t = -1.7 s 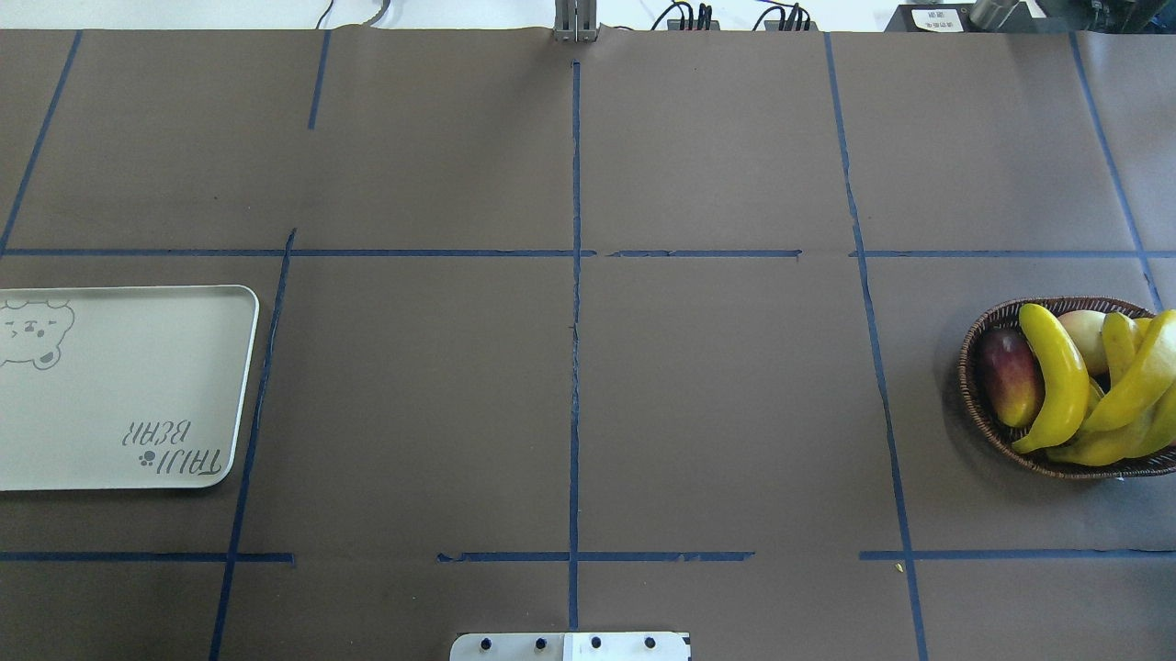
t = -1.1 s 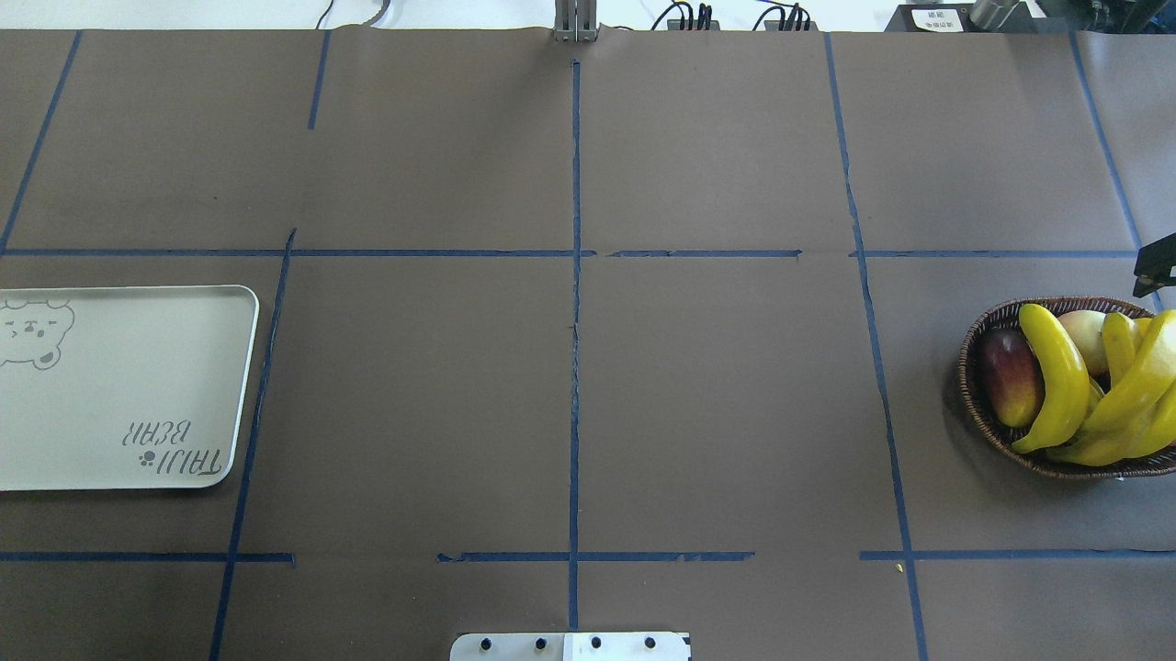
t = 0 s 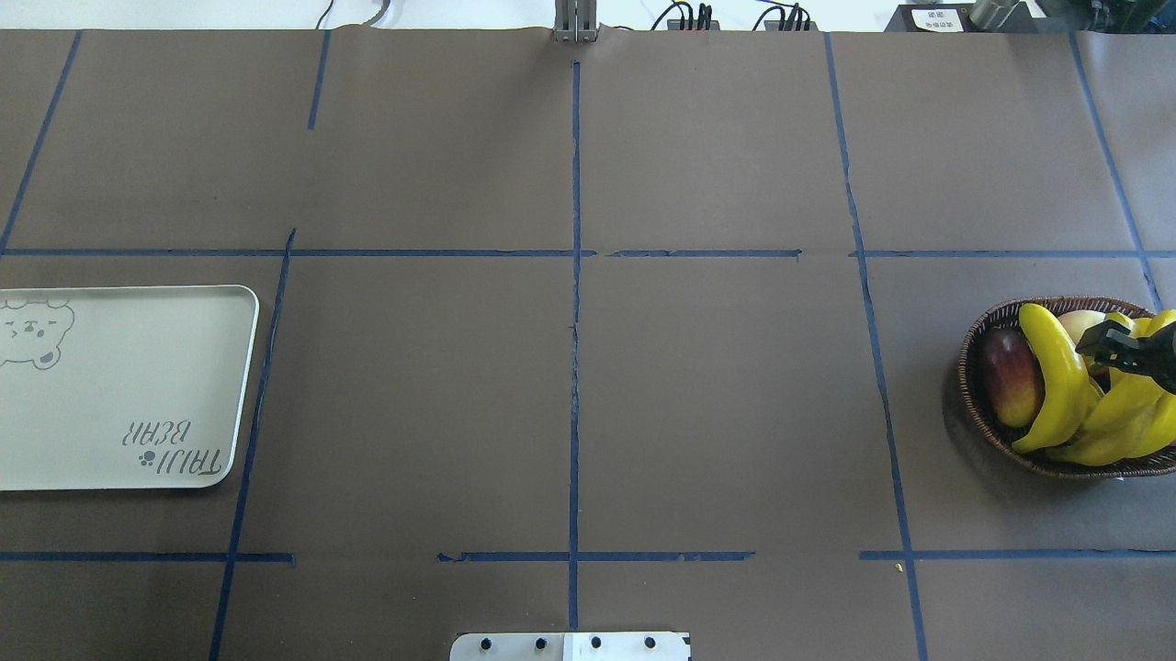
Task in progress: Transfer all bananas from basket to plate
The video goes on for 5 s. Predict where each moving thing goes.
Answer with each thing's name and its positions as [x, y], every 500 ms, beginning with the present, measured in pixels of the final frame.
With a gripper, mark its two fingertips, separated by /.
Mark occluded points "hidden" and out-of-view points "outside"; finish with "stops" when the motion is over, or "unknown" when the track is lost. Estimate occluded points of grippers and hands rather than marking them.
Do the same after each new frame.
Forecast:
yellow banana: [1139, 375] [1136, 368] [1077, 328] [1010, 284] [921, 255] [790, 255] [675, 267] [595, 299] [537, 327] [507, 326] [486, 324]
robot's left gripper: outside outside outside outside outside outside [19, 184]/[74, 186] [178, 181]/[240, 166] [250, 167]/[316, 136] [339, 207]/[405, 165] [413, 241]/[477, 190]
robot's right gripper: [1098, 363]/outside [1114, 376]/[1158, 393] [1139, 358]/outside [1051, 307]/[1092, 314] [890, 263]/[927, 266] [764, 260]/[797, 263] [657, 287]/[685, 286] [582, 324]/[610, 324] [517, 359]/[547, 358] [488, 362]/[519, 361] [467, 355]/[499, 354]

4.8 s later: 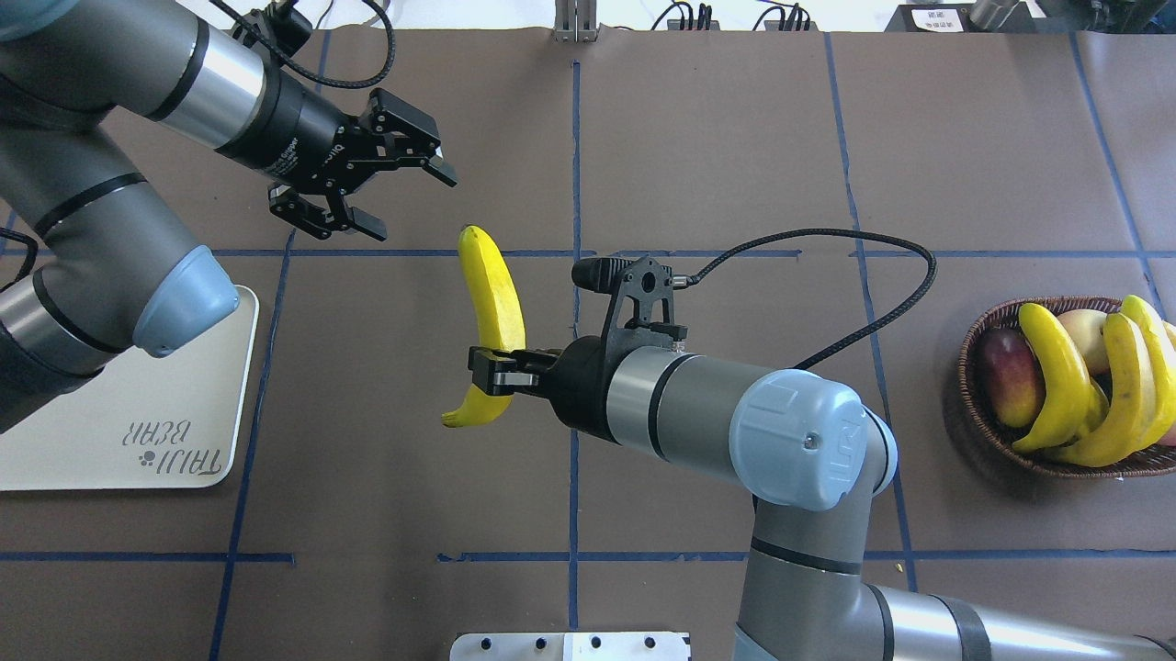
yellow banana: [491, 325] [481, 323] [481, 319] [483, 317] [480, 315] [443, 302] [284, 287] [114, 322] [38, 352] [7, 366] [10, 366]
robot's left gripper: [385, 230]/[449, 182] [434, 257]/[499, 207] [448, 284]/[513, 236] [471, 287]/[514, 256] [480, 284]/[505, 266] [453, 274]/[478, 257] [284, 232]/[306, 214] [96, 295]/[121, 282] [27, 341]/[54, 332] outside/[3, 325] outside
robot's right gripper: [474, 357]/[506, 356] [465, 354]/[497, 353] [465, 348]/[497, 348] [466, 345]/[498, 345] [467, 333]/[512, 334] [462, 321]/[539, 323] [548, 283]/[625, 292] [689, 233]/[768, 235] [783, 200]/[861, 192] [791, 199]/[869, 191] [800, 203]/[878, 194]

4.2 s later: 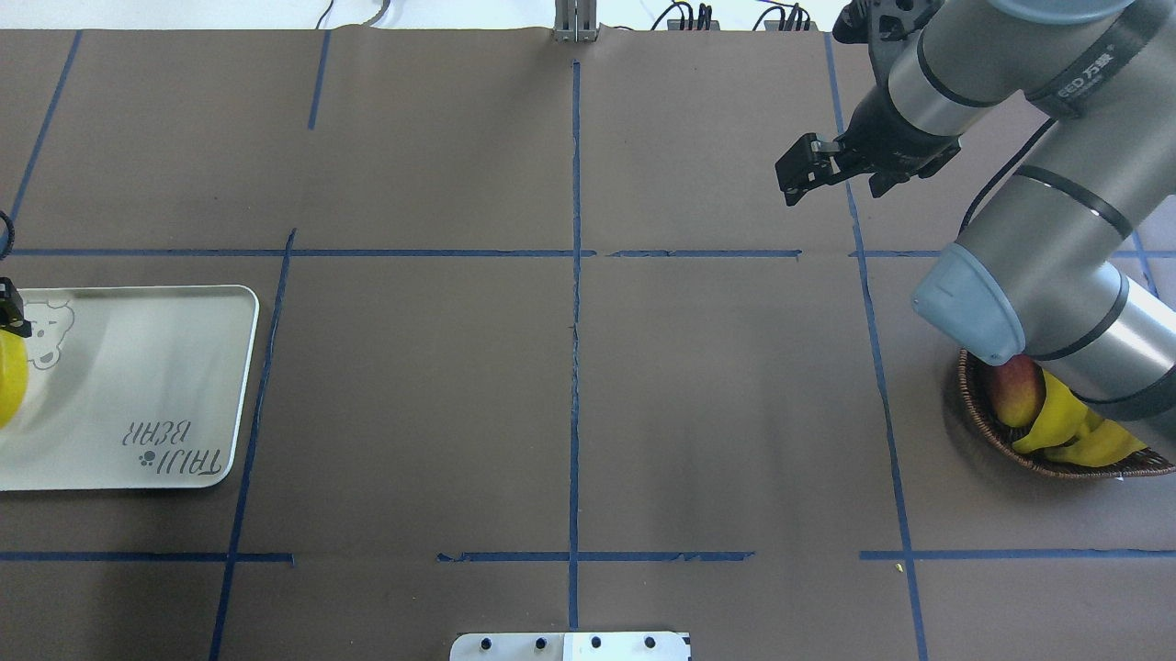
yellow banana: [1055, 376] [1055, 376] [1055, 376] [1055, 376] [1055, 376] [1055, 376] [1055, 376] [1047, 372] [1045, 352] [989, 300] [820, 254]
robot's left gripper: outside/[26, 332] outside/[4, 315] outside outside outside/[3, 227] outside/[4, 226] outside/[4, 225] outside/[5, 225] outside/[7, 226] outside/[20, 219] [78, 216]/[140, 197]
robot's right gripper: [789, 199]/[867, 191] [792, 199]/[870, 191] [827, 220]/[905, 210] [964, 309]/[1045, 296] [1035, 358]/[1116, 354] [1019, 375]/[1095, 374] [1021, 389]/[1092, 386] [1019, 399]/[1075, 396] [1036, 388]/[1072, 387] [975, 332]/[1010, 330] [794, 274]/[826, 279]

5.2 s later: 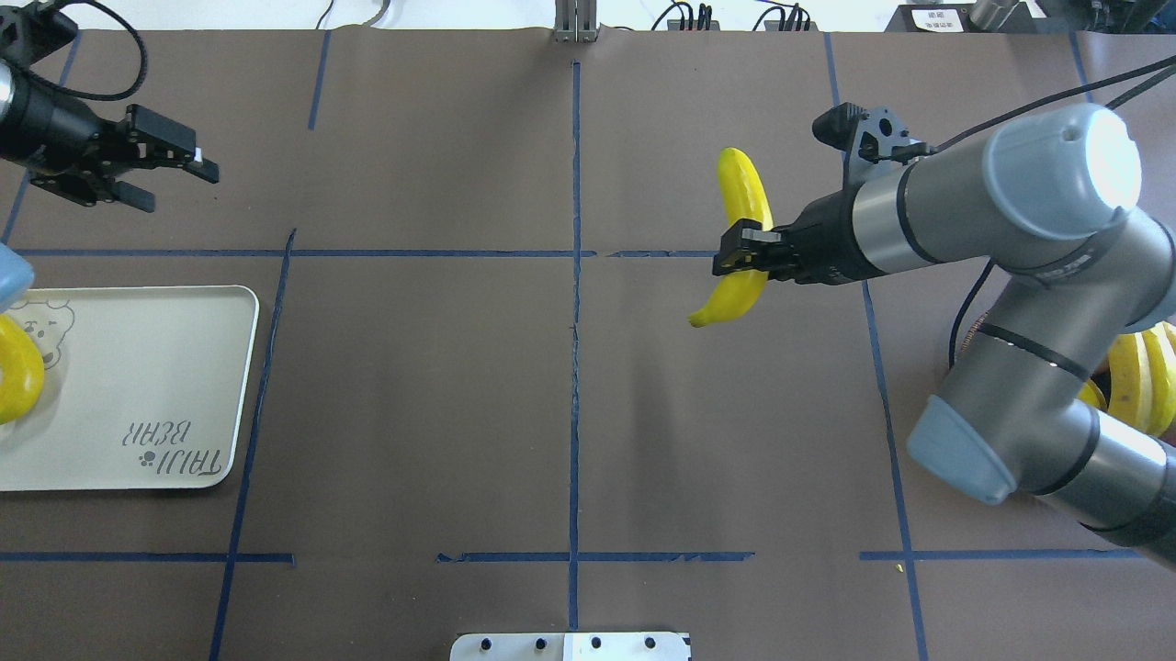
yellow banana: [741, 239] [678, 250] [616, 261] [553, 273] [542, 280] [540, 281] [507, 271] [456, 255] [405, 239] [256, 285] [113, 322]
robot's left gripper: [155, 204]/[215, 178] [332, 218]/[393, 173] [445, 232]/[503, 177] [510, 249]/[568, 193] [523, 259]/[579, 207] [537, 253]/[576, 217] [543, 245]/[569, 222] [529, 239]/[553, 216] [415, 207]/[436, 185] [249, 236]/[273, 217] [91, 289]/[120, 273]
robot's right gripper: [716, 267]/[747, 274] [591, 275]/[619, 285] [546, 284]/[574, 294] [523, 299]/[552, 307] [515, 307]/[545, 314] [514, 308]/[544, 315] [511, 300]/[553, 309] [512, 279]/[577, 296] [567, 246]/[633, 269] [677, 208]/[747, 221] [793, 169]/[865, 175]

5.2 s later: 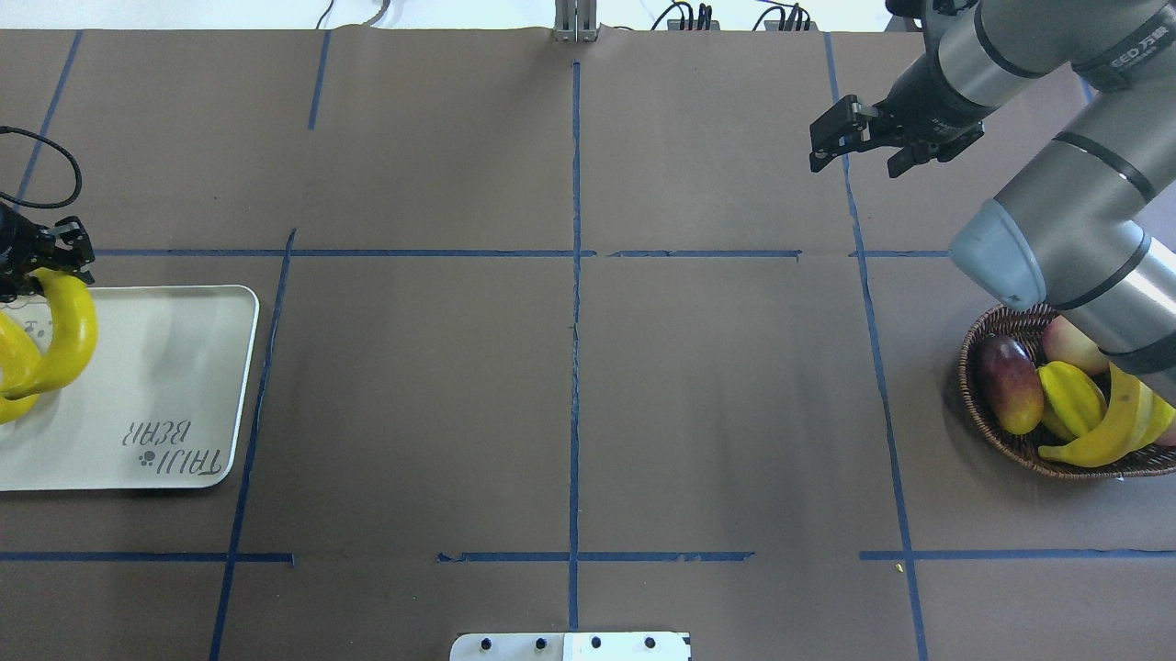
yellow banana: [59, 334] [49, 341] [33, 342] [43, 343] stops
robot's left gripper: [57, 293]/[87, 278] [43, 301]/[72, 288] [22, 301]/[55, 289] outside/[27, 255] outside/[48, 231] [4, 240]/[72, 218] [11, 236]/[79, 214] stops
robot's right gripper: [812, 166]/[884, 171] [818, 166]/[890, 170] [817, 163]/[889, 167] [826, 158]/[898, 162] [906, 189]/[978, 187] [1037, 274]/[1117, 273] [1085, 331]/[1171, 346] [1064, 378]/[1149, 395] [1069, 401]/[1156, 418] [1078, 413]/[1163, 427] [1078, 415]/[1156, 428]

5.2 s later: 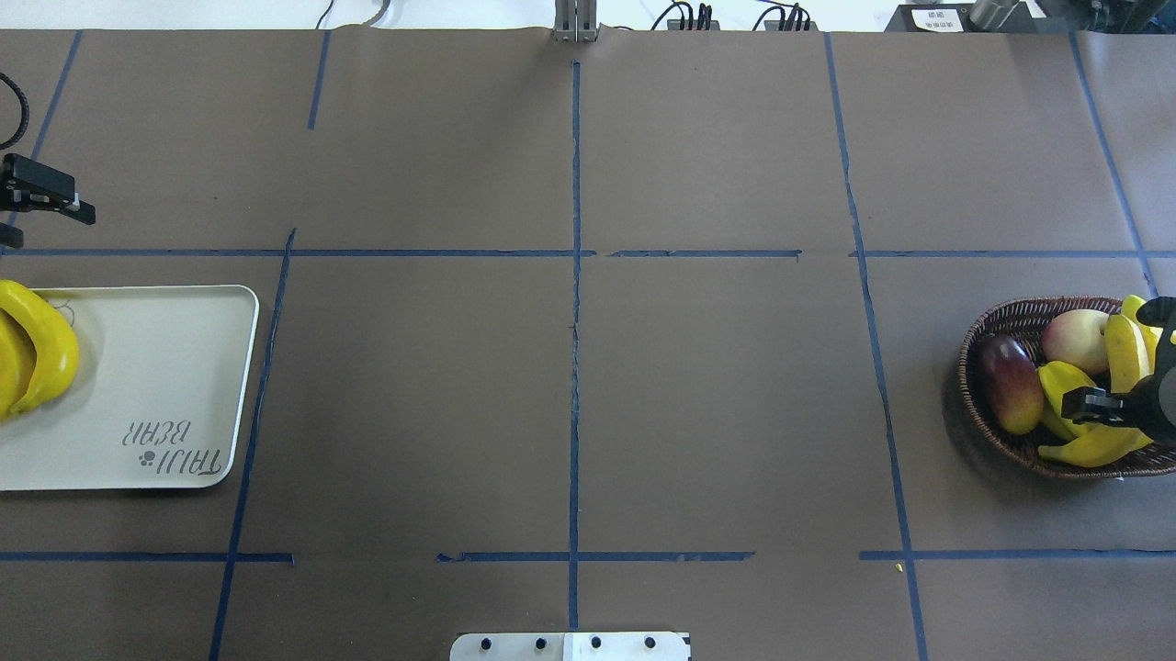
dark-tipped yellow banana: [1115, 398] [1113, 404] [1114, 406] [1108, 394] [1035, 359] [860, 298] [742, 293] [628, 292] [590, 301] [579, 306] [575, 308]
robot's left gripper: [21, 239]/[89, 218] [25, 241]/[93, 220] [26, 241]/[93, 220] [28, 242]/[95, 221] [36, 232]/[103, 211] [125, 215]/[189, 195] [275, 210]/[338, 175] [371, 208]/[430, 150] [456, 217]/[510, 144] [498, 243]/[552, 168] [513, 267]/[569, 194]
robot's right gripper: [1079, 416]/[1158, 428] [1085, 422]/[1155, 432] [1102, 423]/[1142, 427] [1115, 419]/[1152, 423] [1027, 378]/[1063, 379] [846, 317]/[877, 318] [719, 306]/[749, 306] [626, 312]/[656, 311] [585, 320]/[615, 316] [577, 322]/[607, 317] [574, 323]/[603, 317]

